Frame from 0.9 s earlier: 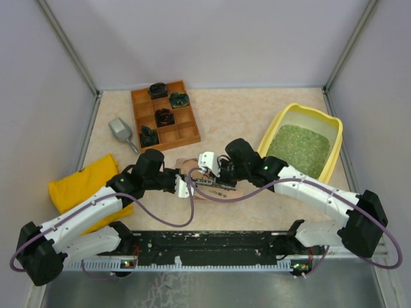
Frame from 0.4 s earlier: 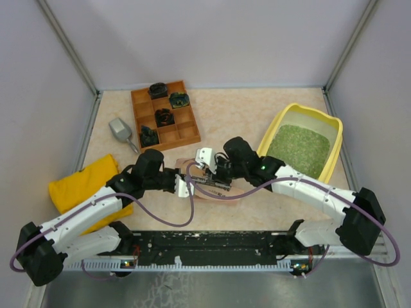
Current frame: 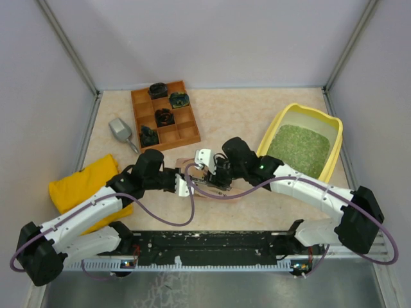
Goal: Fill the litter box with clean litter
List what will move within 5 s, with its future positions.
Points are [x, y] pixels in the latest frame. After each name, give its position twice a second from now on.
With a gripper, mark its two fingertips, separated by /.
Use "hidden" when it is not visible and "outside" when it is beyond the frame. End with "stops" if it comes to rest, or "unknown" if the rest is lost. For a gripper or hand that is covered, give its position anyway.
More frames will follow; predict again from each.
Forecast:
pink printed litter bag: [209, 180] [209, 180] [209, 179] [210, 180] [210, 180] [210, 179] [209, 177] [209, 176] [209, 176] [210, 174] [213, 172]
robot's left gripper: [189, 178]/[189, 178] [190, 178]/[190, 178] [194, 170]/[193, 179] [213, 175]/[209, 191] [213, 178]/[211, 189] [206, 179]/[206, 181] [194, 179]/[193, 180] [189, 178]/[190, 184] [185, 170]/[186, 180] [174, 164]/[178, 175] [171, 166]/[176, 174]
robot's right gripper: [208, 185]/[209, 173] [226, 196]/[228, 185] [232, 188]/[232, 188] [230, 189]/[230, 188] [230, 188]/[230, 188] [230, 186]/[230, 186] [229, 184]/[230, 184] [230, 184]/[230, 183] [231, 182]/[231, 182] [236, 175]/[236, 175] [237, 172]/[237, 172]

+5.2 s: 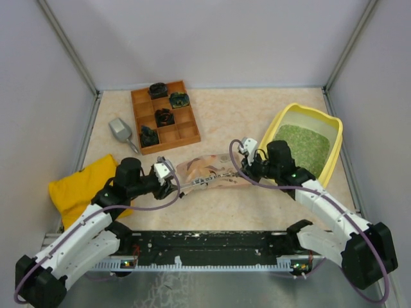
robot's left gripper: [174, 178]/[179, 186] [174, 179]/[178, 189] [177, 184]/[180, 194] [179, 184]/[181, 191] [180, 187]/[180, 187] [180, 185]/[180, 185] [181, 184]/[181, 184] [180, 184]/[180, 184] [180, 183]/[180, 183] [178, 182]/[178, 182] [178, 174]/[180, 182]
robot's right gripper: [237, 173]/[237, 172] [238, 170]/[238, 170] [238, 168]/[238, 167] [238, 168]/[238, 167] [232, 169]/[235, 163] [210, 184]/[209, 169] [202, 183]/[200, 173] [200, 178]/[200, 176] [201, 176]/[200, 175] [200, 176]/[200, 175] [203, 183]/[203, 170]

